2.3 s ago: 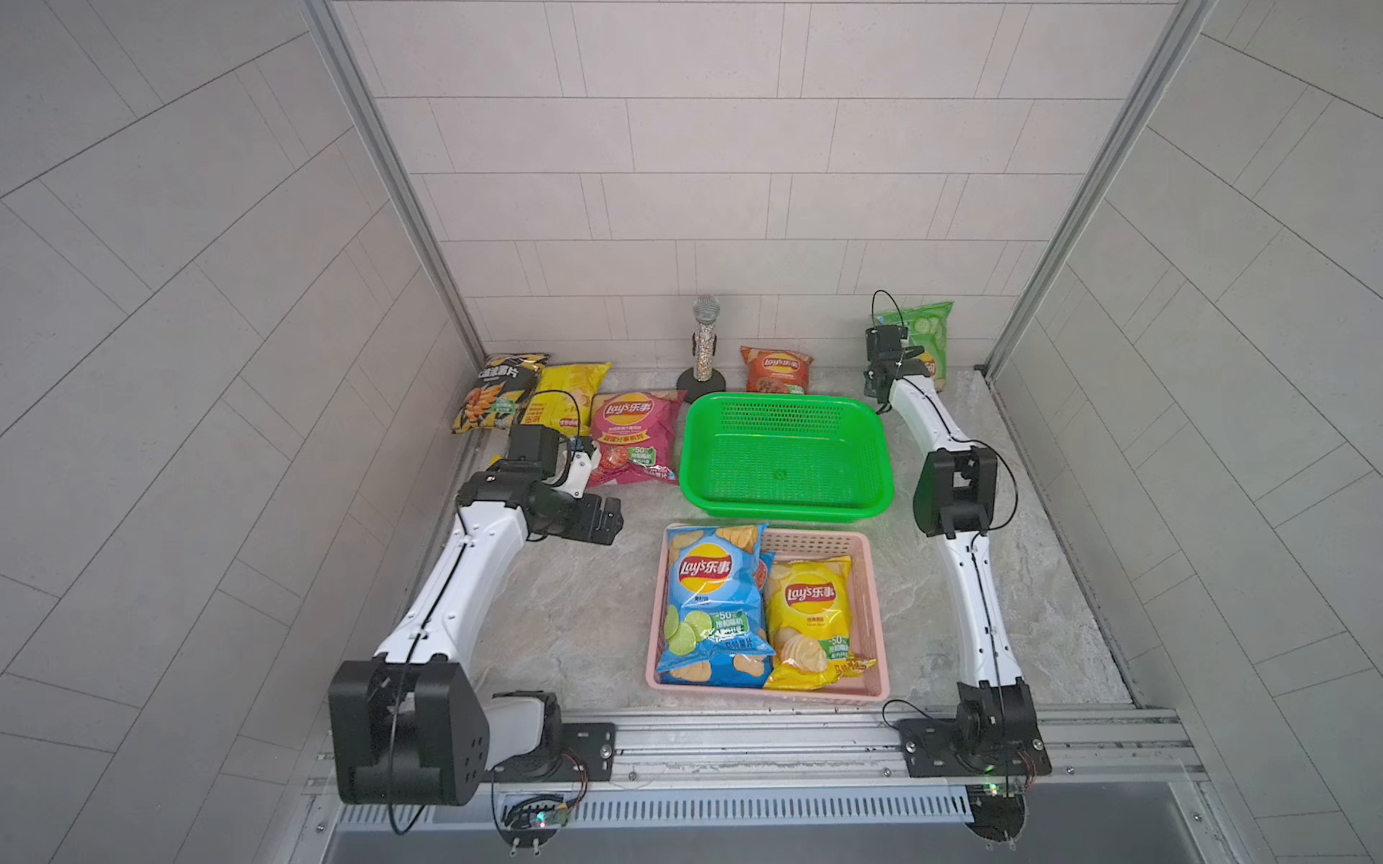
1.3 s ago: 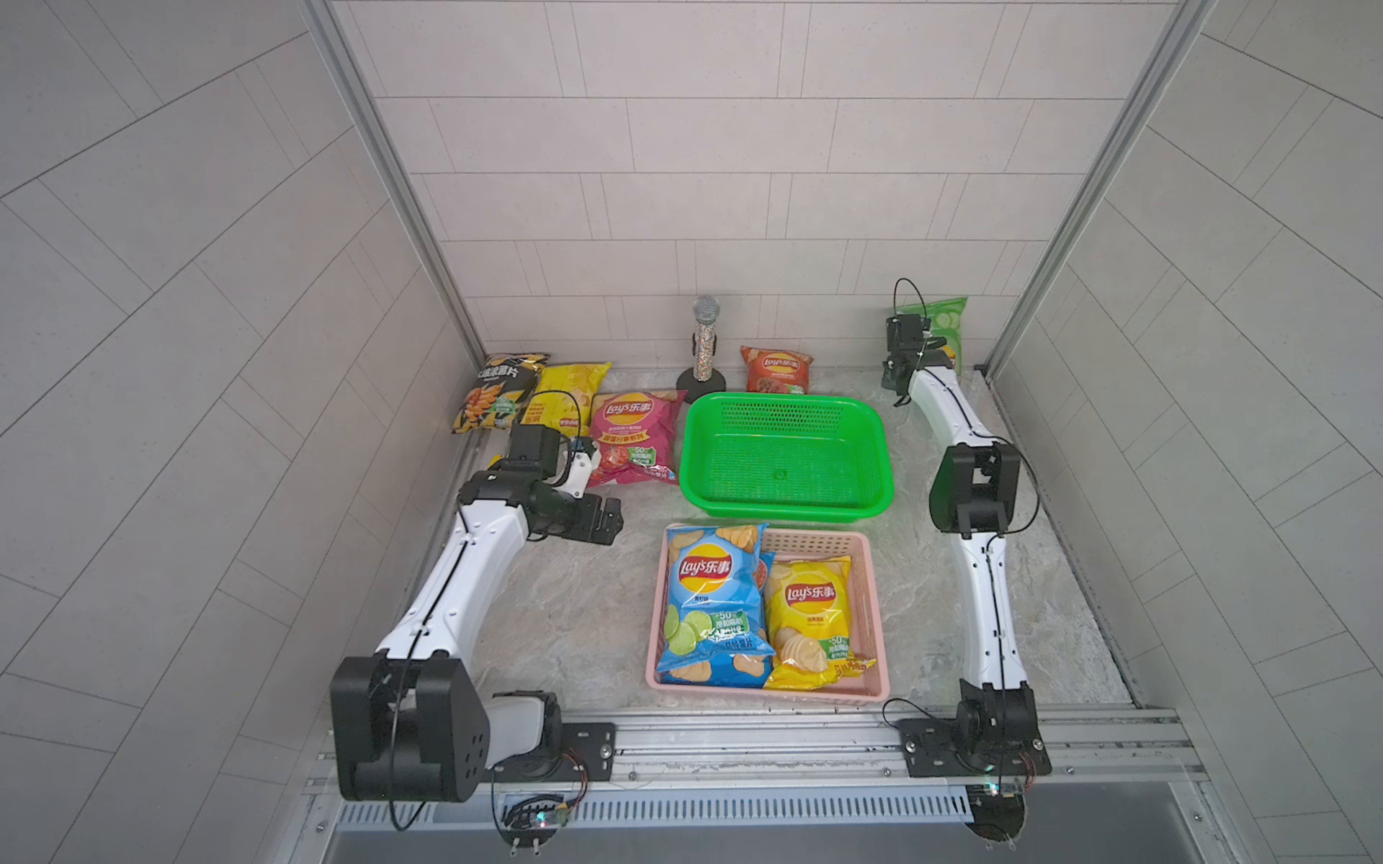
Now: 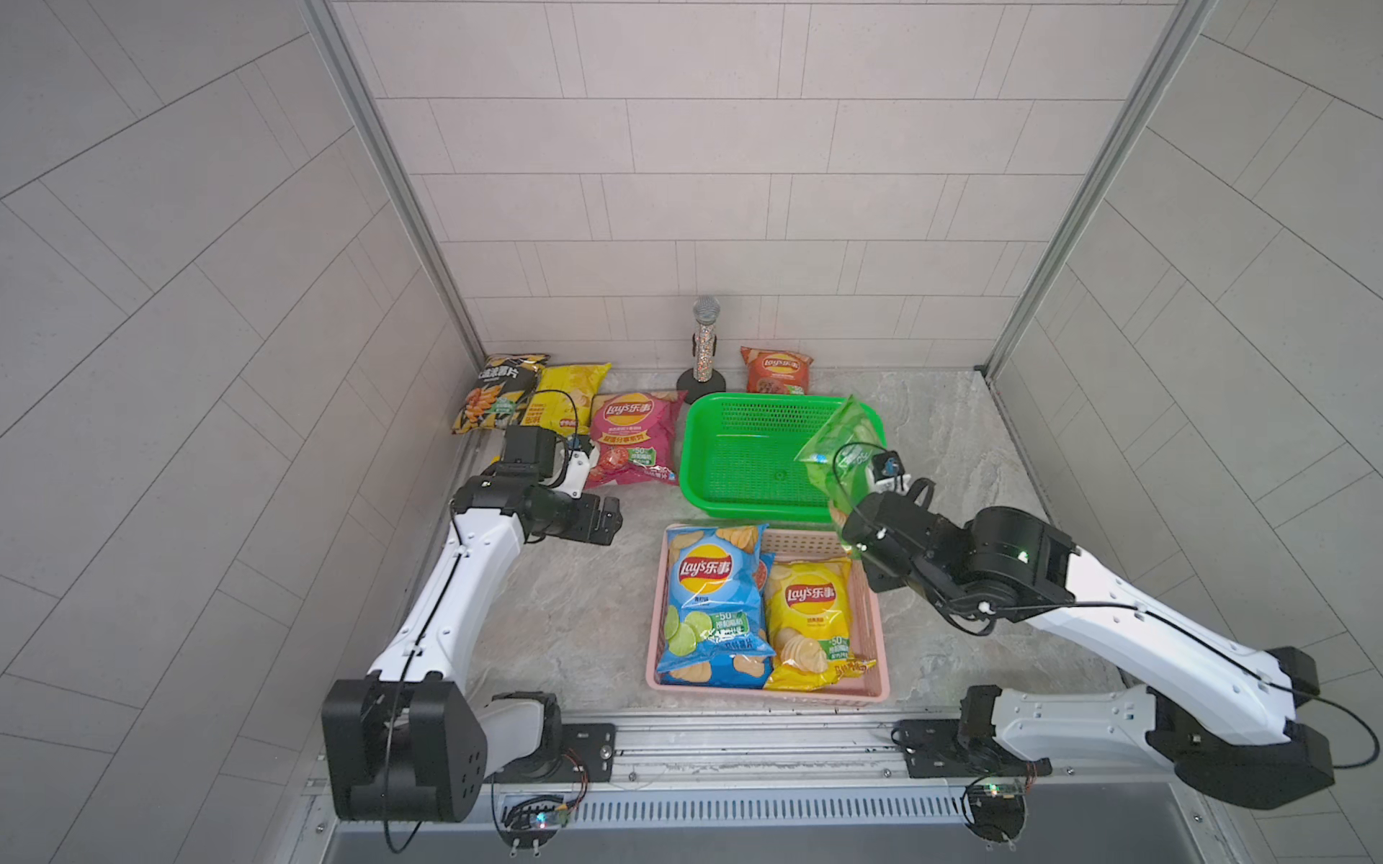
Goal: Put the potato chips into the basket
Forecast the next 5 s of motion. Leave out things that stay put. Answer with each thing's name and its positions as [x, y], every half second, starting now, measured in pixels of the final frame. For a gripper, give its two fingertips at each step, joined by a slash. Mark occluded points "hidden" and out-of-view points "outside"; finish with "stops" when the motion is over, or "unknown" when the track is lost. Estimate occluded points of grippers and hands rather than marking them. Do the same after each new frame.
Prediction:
green chip bag: [843, 460] [846, 537] [838, 564] [826, 578] [816, 589] [815, 588] [815, 588] [820, 586] [844, 576] [869, 567] [871, 563]
right gripper: [847, 525]/[856, 534] [838, 599]/[845, 607] [847, 609]/[852, 618] [860, 604]/[864, 613] [869, 598]/[871, 607] [861, 588]/[863, 594] [866, 581]/[868, 588] [869, 579]/[871, 586] [890, 571]/[892, 577] [912, 562]/[914, 569] [906, 559]/[908, 565]

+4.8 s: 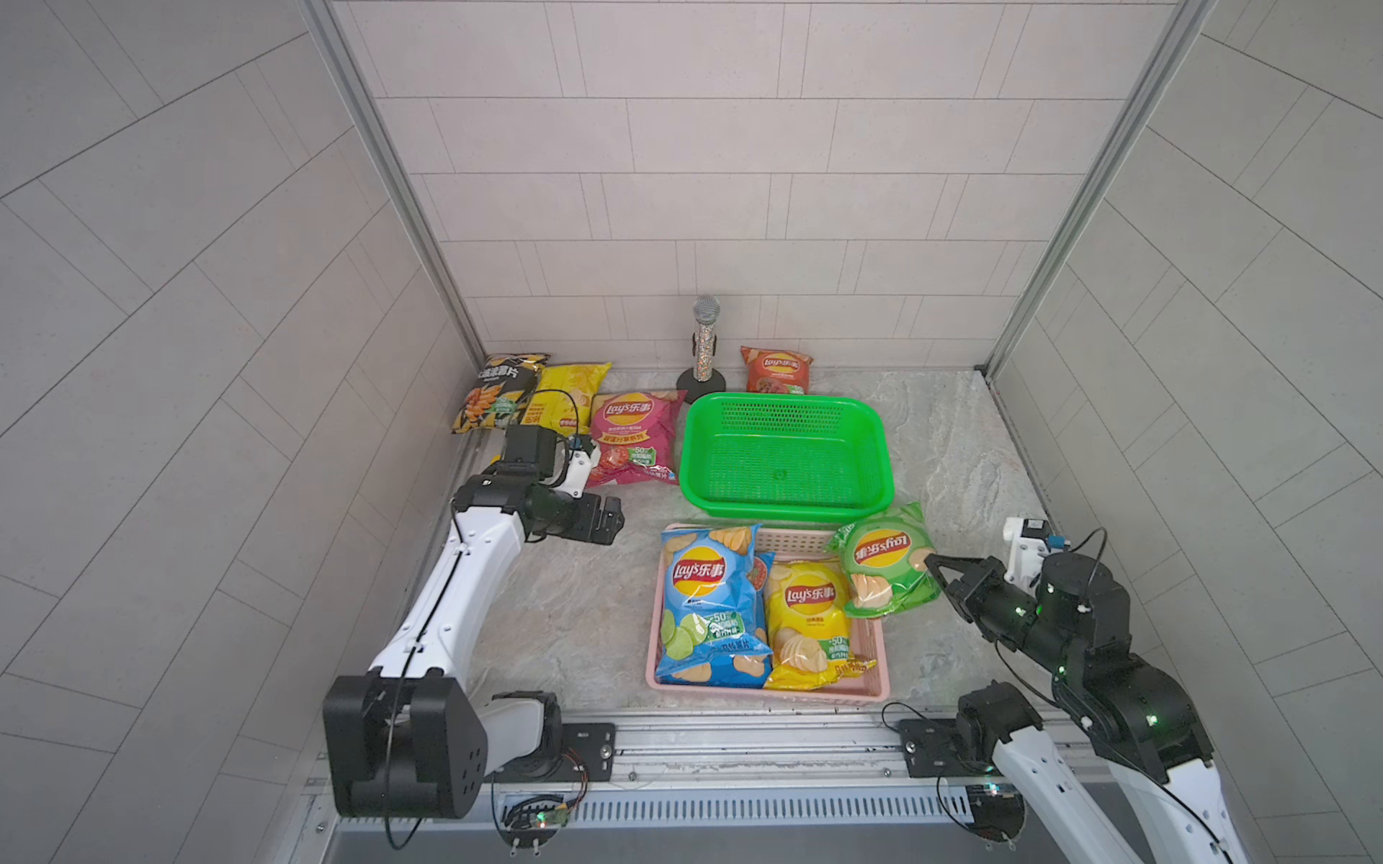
green chip bag: [884, 562] [847, 567] [817, 570] [816, 570] [826, 578] [827, 583] [827, 595] stops
right gripper: [925, 557]/[927, 564] [873, 567]/[875, 575] [830, 575]/[832, 583] [830, 577]/[832, 585] [850, 582]/[852, 591] [854, 579]/[856, 590] [839, 603]/[842, 612] [832, 602]/[834, 610] [813, 597]/[818, 610] stops

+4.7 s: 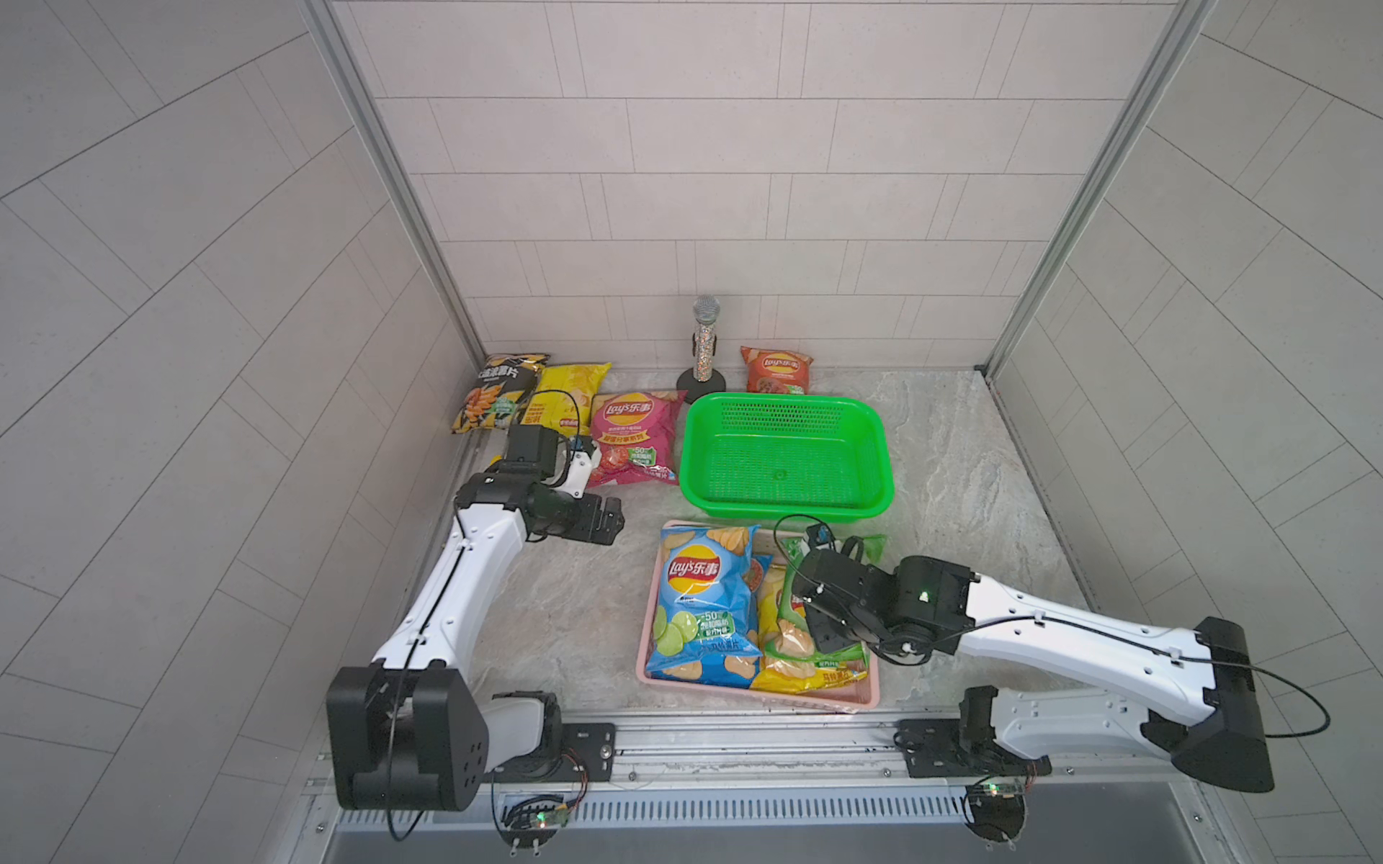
pink basket: [761, 613] [761, 613] [761, 613] [761, 613] [761, 613] [761, 613] [761, 613] [767, 612] [772, 611] [786, 610] [789, 609]
blue chip bag: [705, 596] [705, 596] [707, 598] [706, 597] [705, 596] [705, 596] [705, 596] [711, 594] [718, 592] [730, 587] [733, 585]
yellow chip bag: [804, 626] [804, 626] [804, 626] [806, 627] [808, 629] [808, 629] [808, 629] [814, 628] [820, 627] [832, 623] [834, 622]
right gripper: [804, 603]/[810, 618] [819, 603]/[823, 618] [806, 620]/[813, 629] [801, 615]/[806, 624] [795, 609]/[800, 620] [849, 568]/[851, 579] [882, 600]/[886, 611] [880, 599]/[884, 610] [878, 599]/[882, 609] [896, 571]/[901, 583] [789, 552]/[797, 568]

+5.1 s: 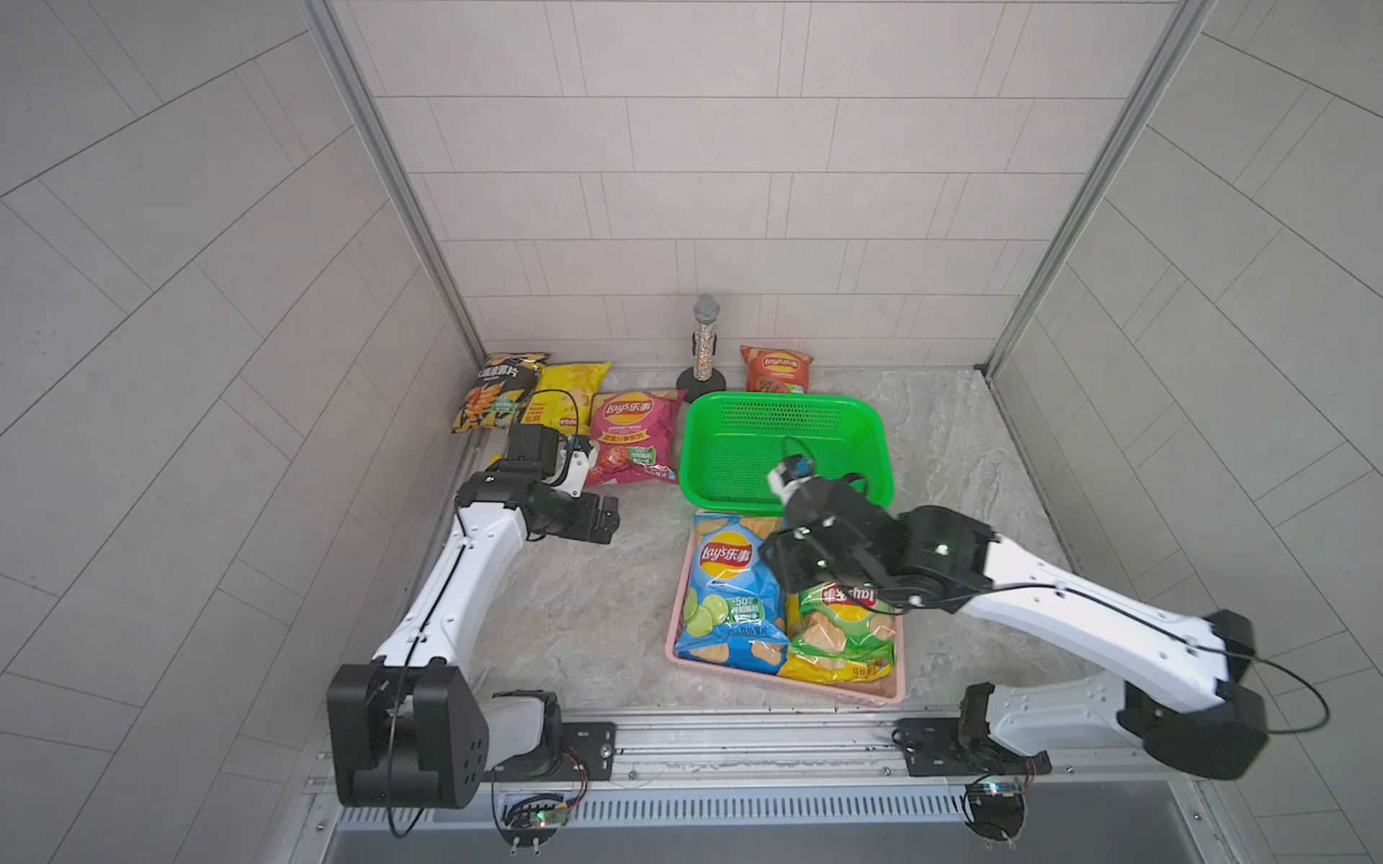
green chip bag: [841, 600] [841, 600] [848, 595] [883, 568] [922, 548] [962, 527] [966, 505] [966, 488] [968, 475] [973, 455] [982, 426]
pink basket: [789, 609] [789, 609] [796, 607] [833, 594] [880, 584] [927, 575] [938, 553] [949, 540] [957, 528] [963, 506] [967, 476]
blue chip bag: [733, 585] [733, 585] [740, 586] [782, 587] [837, 586] [892, 585] [923, 577] [940, 568] [955, 556] [961, 528] [962, 486]
yellow chip bag: [834, 622] [834, 622] [842, 618] [880, 597] [917, 571] [953, 544] hidden hidden hidden hidden hidden
left gripper: [618, 508]/[614, 534] [558, 491]/[560, 517] [528, 486]/[534, 512] [530, 485]/[537, 512] [534, 482]/[542, 510] stops
right gripper: [761, 549]/[769, 566] [621, 642]/[642, 665] [625, 645]/[647, 664] [684, 652]/[705, 669] [756, 660]/[775, 675] [828, 667]/[845, 680] [862, 661]/[877, 674] [901, 637]/[914, 652] [920, 624]/[933, 637] [925, 591]/[938, 604] [923, 545]/[937, 558]

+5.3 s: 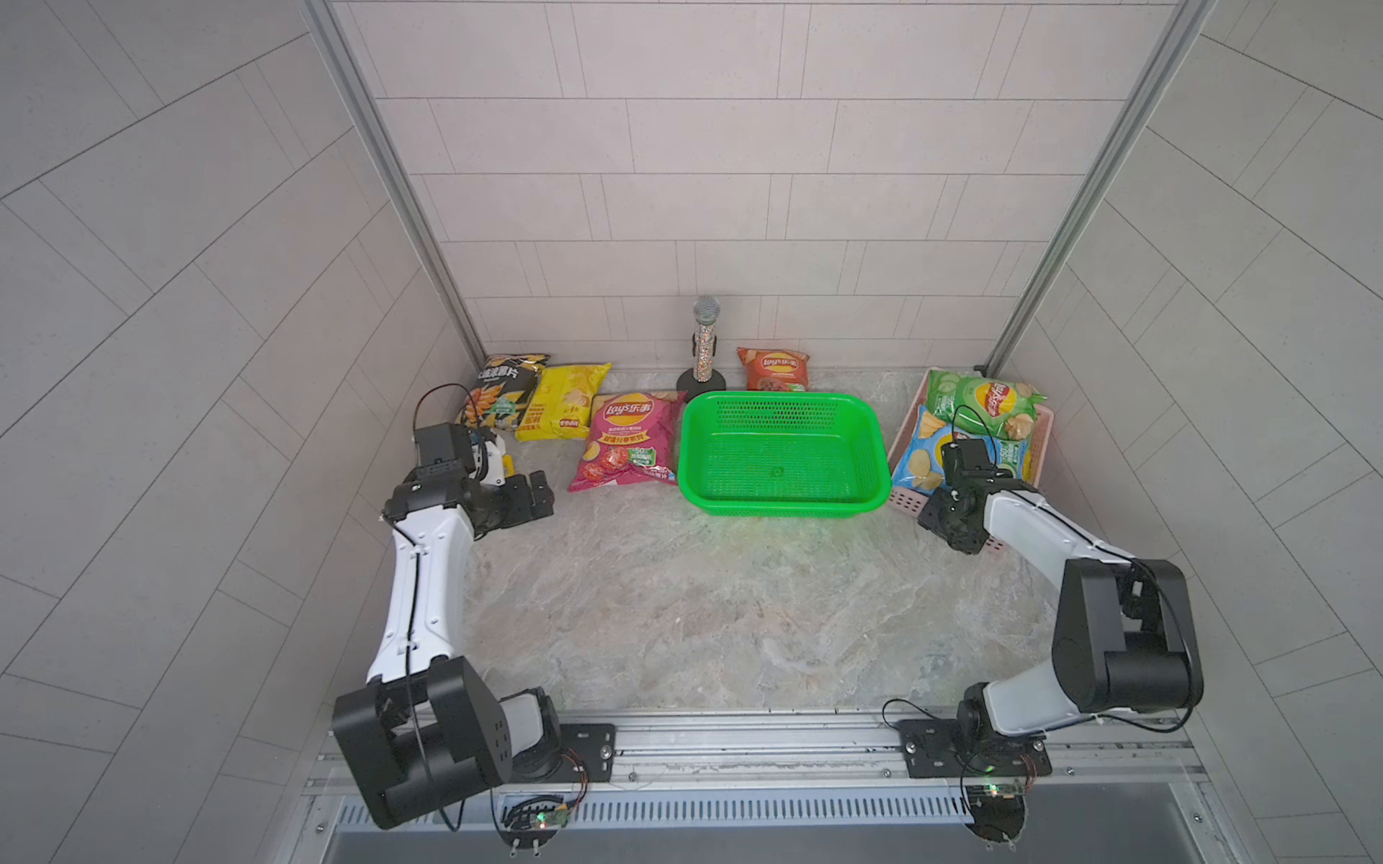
blue chip bag: [962, 460] [962, 460] [962, 460] [962, 460] [976, 468] [998, 480] stops
green basket: [782, 454] [782, 454] [782, 454] [782, 454] [794, 465] [802, 497] [780, 529] [762, 549] [752, 562] [742, 567] [733, 570]
left gripper: [544, 480]/[553, 508] [549, 480]/[555, 508] [555, 480]/[559, 508] [558, 481]/[561, 509] [559, 482]/[562, 510] [557, 482]/[562, 510] [558, 482]/[562, 510] [559, 482]/[562, 510] [561, 483]/[563, 510] [564, 486]/[565, 514] [570, 491]/[569, 519]
right gripper: [923, 514]/[936, 527] [908, 499]/[914, 514] [798, 495]/[805, 510] [765, 501]/[775, 515] [745, 511]/[758, 524] [736, 543]/[750, 556] [740, 575]/[755, 590] [771, 567]/[783, 586] [824, 566]/[832, 585] [848, 564]/[851, 581] [839, 561]/[841, 577]

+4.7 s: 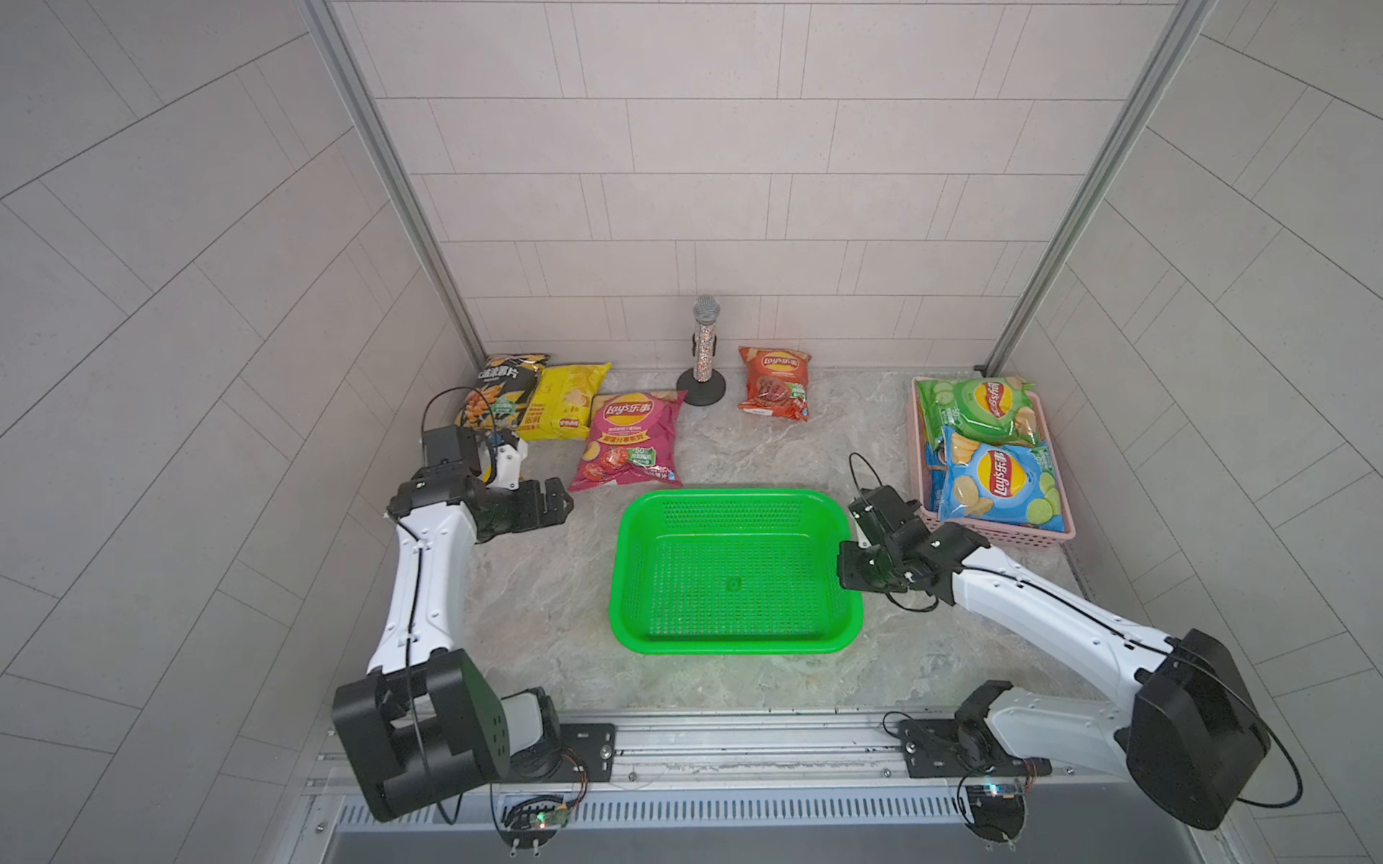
right gripper: [841, 559]/[843, 577] [838, 562]/[841, 577] [792, 452]/[796, 472] [787, 400]/[790, 421] [789, 382]/[793, 397] [793, 382]/[795, 395] [802, 380]/[804, 391] [798, 388]/[801, 399] [791, 389]/[795, 401] [797, 389]/[799, 400] [805, 396]/[807, 406]

